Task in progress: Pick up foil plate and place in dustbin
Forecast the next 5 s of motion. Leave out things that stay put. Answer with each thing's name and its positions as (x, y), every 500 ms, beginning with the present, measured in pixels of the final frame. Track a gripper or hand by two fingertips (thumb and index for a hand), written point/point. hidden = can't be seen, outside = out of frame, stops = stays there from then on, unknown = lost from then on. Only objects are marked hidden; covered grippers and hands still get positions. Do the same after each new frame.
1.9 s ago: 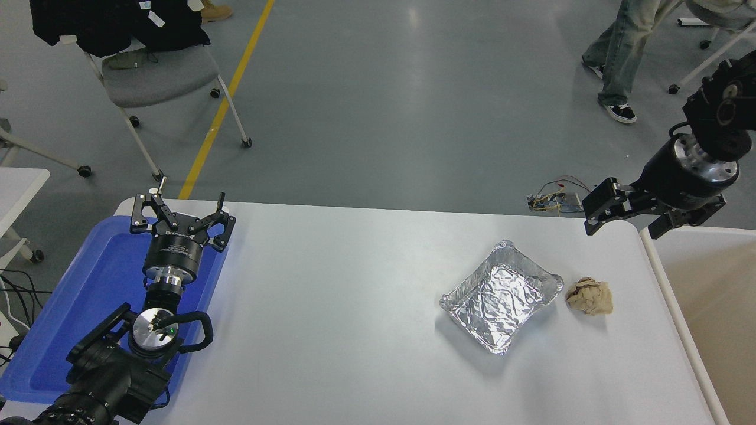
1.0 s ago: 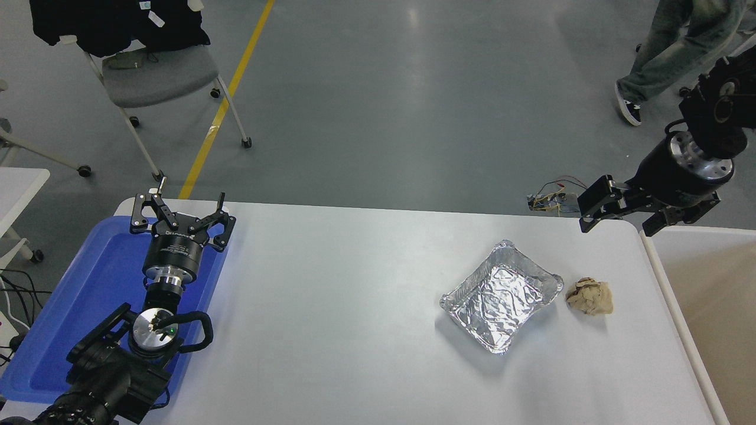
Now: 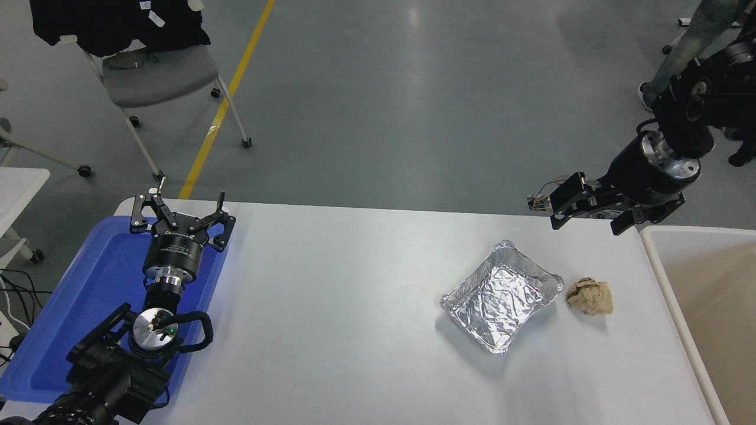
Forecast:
silver foil tray: (502, 296) (502, 296) (502, 296) (502, 296) (502, 296) (502, 296) (502, 296) (502, 296) (504, 299) (504, 296) (528, 262)
robot's right gripper: (558, 224)/(613, 229) (563, 240)/(618, 249) (557, 260)/(608, 275) (542, 268)/(587, 291) (533, 294)/(572, 321) (522, 302)/(557, 329) (521, 308)/(544, 327) (522, 316)/(536, 325) (527, 324)/(529, 325) (527, 323)/(527, 323) (552, 288)/(552, 288)

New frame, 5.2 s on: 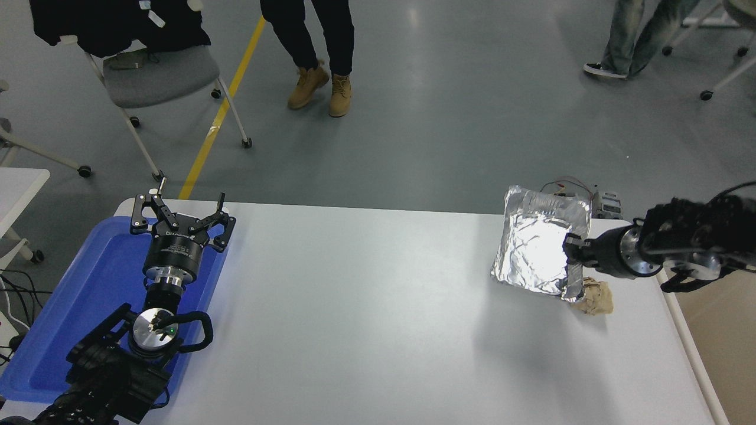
silver foil tray: (542, 243) (591, 175) (617, 150) (665, 158) (725, 192) (751, 259) (748, 303) (744, 312) (742, 316) hidden hidden
left hand: outside outside (178, 15)/(171, 27) (169, 40)/(158, 56) (158, 82)/(145, 104) (174, 112)/(173, 125) (184, 86)/(182, 97) (174, 81)/(171, 95) (183, 84)/(181, 96) (185, 94)/(184, 107) (192, 92)/(188, 103)
right hand: outside outside (285, 28)/(292, 36) (242, 54)/(250, 66) (178, 75)/(184, 89) (183, 93)/(186, 104) (200, 77)/(208, 86) (187, 74)/(194, 83) (185, 82)/(191, 93) (196, 87)/(204, 97) (195, 90)/(201, 101)
robot's right gripper: (573, 259)/(573, 259) (620, 195)/(620, 195) (652, 158)/(652, 158) (694, 167)/(694, 167) outside outside outside outside outside outside outside

